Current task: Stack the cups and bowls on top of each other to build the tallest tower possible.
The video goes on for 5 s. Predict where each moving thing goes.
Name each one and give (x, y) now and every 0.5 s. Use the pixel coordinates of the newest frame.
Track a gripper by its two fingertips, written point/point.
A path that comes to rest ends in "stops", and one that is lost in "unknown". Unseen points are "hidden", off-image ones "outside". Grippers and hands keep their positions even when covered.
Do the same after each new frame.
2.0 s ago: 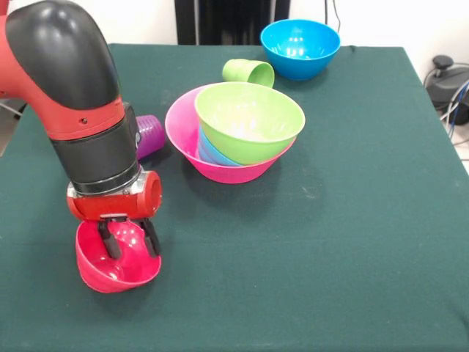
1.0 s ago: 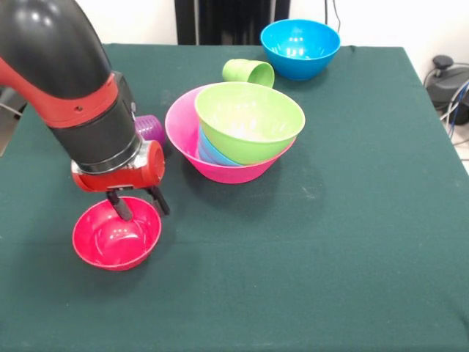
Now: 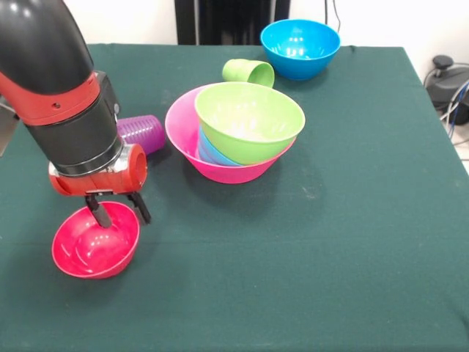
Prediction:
small red-pink bowl: (96, 241) (88, 243) (64, 252) (56, 246) (53, 251) (68, 229) (75, 183) (122, 130) (174, 95) (172, 83) (166, 72)
gripper: (143, 224)/(114, 225) (136, 228)/(107, 229) (115, 242)/(104, 243) (103, 246)/(103, 246) (95, 256)/(95, 256) (100, 214)/(100, 214) (101, 165)/(101, 165) (159, 108)/(159, 108) (224, 73)/(224, 73) (211, 66)/(211, 66) (203, 52)/(203, 52)

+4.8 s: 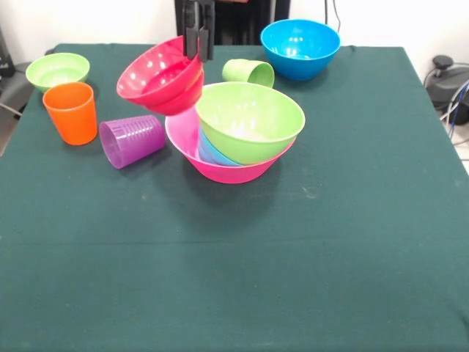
small red-pink bowl: (162, 77) (172, 64) (187, 60) (202, 56) (214, 58) (245, 105) (256, 122) stops
gripper: (201, 59)/(201, 59) (218, 48)/(218, 48) (235, 46)/(235, 46) (239, 40)/(239, 40) (251, 45)/(251, 45) (265, 54)/(234, 43) (254, 53)/(224, 42) (176, 102)/(151, 93) (137, 133)/(118, 124) (163, 149)/(140, 143) (170, 150)/(144, 146)

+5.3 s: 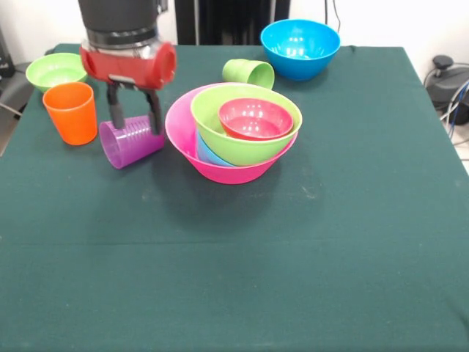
orange cup: (72, 113) (72, 113) (72, 113) (72, 113) (72, 113) (72, 113) (72, 113) (72, 113) (69, 114) (61, 118) (53, 118)
gripper: (154, 135)/(127, 130) (88, 100)/(56, 91) (18, 60)/outside (16, 46)/outside (60, 35)/(36, 21) (73, 35)/(53, 20) (69, 58)/(51, 43) (83, 74)/(66, 60) (86, 85)/(69, 71) (74, 88)/(57, 74) (60, 90)/(43, 75)

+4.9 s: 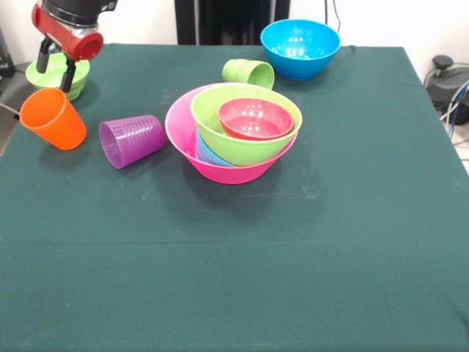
orange cup: (54, 118) (49, 119) (65, 114) (57, 116) (63, 115) stops
gripper: (61, 90)/(44, 75) (49, 87)/(33, 72) (44, 86)/(28, 71) (47, 89)/(30, 74) (46, 90)/(30, 76) (43, 94)/(27, 80) (46, 100)/(29, 86) (68, 112)/(51, 98) (71, 113)/(53, 99) (67, 115)/(49, 100) (65, 114)/(47, 99)

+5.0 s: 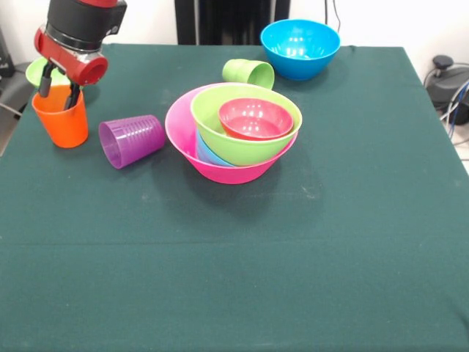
gripper: (65, 114)/(47, 99) (59, 111)/(41, 96) (33, 99)/(15, 84) (20, 93)/(3, 77) (35, 83)/(18, 68) (46, 72)/(30, 58) (51, 74)/(36, 60) (58, 86)/(42, 72) (67, 91)/(51, 78) (69, 94)/(54, 81) (73, 101)/(59, 89)

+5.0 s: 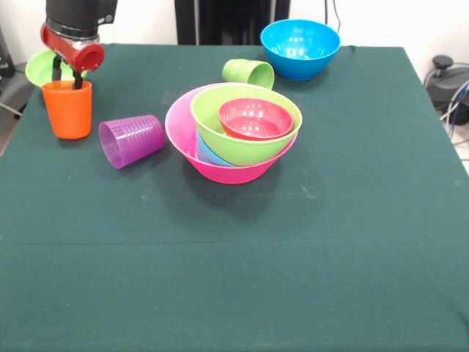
orange cup: (68, 109) (70, 106) (78, 109) (78, 109) (92, 109) (93, 116) (80, 115) (89, 101) (119, 88) (146, 79) (168, 74)
purple ribbed cup: (131, 141) (131, 141) (131, 141) (131, 141) (132, 143) (138, 148) (135, 146) (130, 142) (126, 139) (128, 140) (129, 142)
gripper: (73, 102)/(60, 90) (78, 105)/(69, 98) (71, 102)/(70, 102) (71, 101)/(71, 101) (82, 100)/(82, 100) (80, 105)/(80, 105) (66, 104)/(66, 104) (79, 82)/(79, 82) (109, 71)/(109, 71) (134, 64)/(134, 64) (155, 60)/(155, 60)

